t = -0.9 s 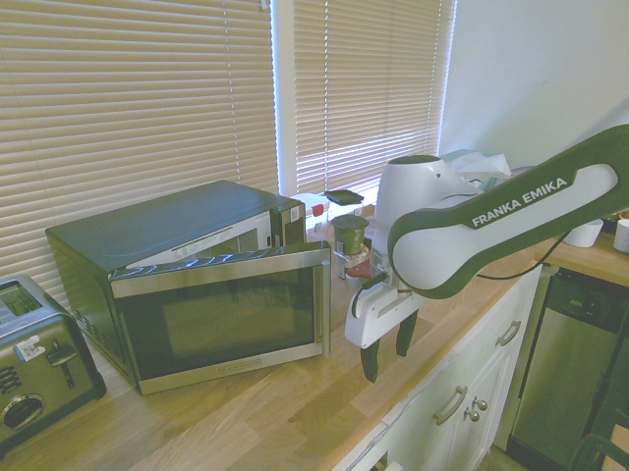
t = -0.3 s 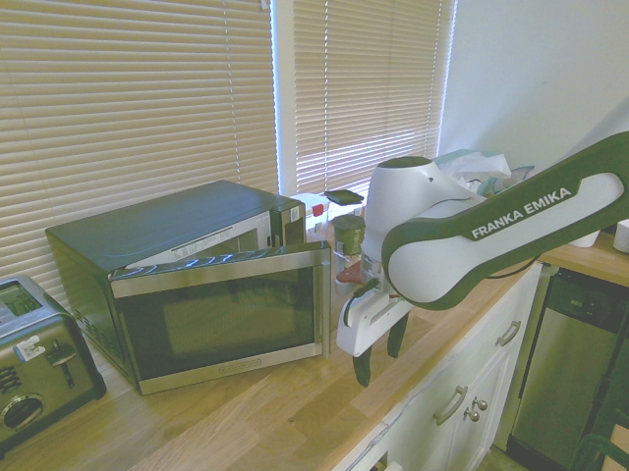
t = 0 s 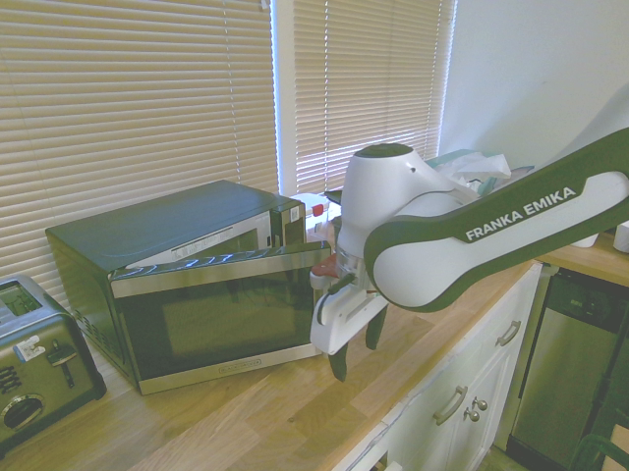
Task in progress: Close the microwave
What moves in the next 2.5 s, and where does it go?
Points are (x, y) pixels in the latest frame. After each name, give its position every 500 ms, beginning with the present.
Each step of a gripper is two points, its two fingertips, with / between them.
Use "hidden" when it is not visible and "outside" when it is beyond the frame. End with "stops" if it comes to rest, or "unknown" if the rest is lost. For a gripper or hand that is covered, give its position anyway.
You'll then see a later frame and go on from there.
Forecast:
microwave door: (225, 315) (225, 315) (222, 312) (208, 301) (197, 293) (196, 292)
gripper: (363, 342)/(334, 370) (319, 322)/(287, 349) (292, 283)/(256, 302) (259, 254)/(223, 268) (250, 253)/(216, 267) (269, 255)/(235, 268)

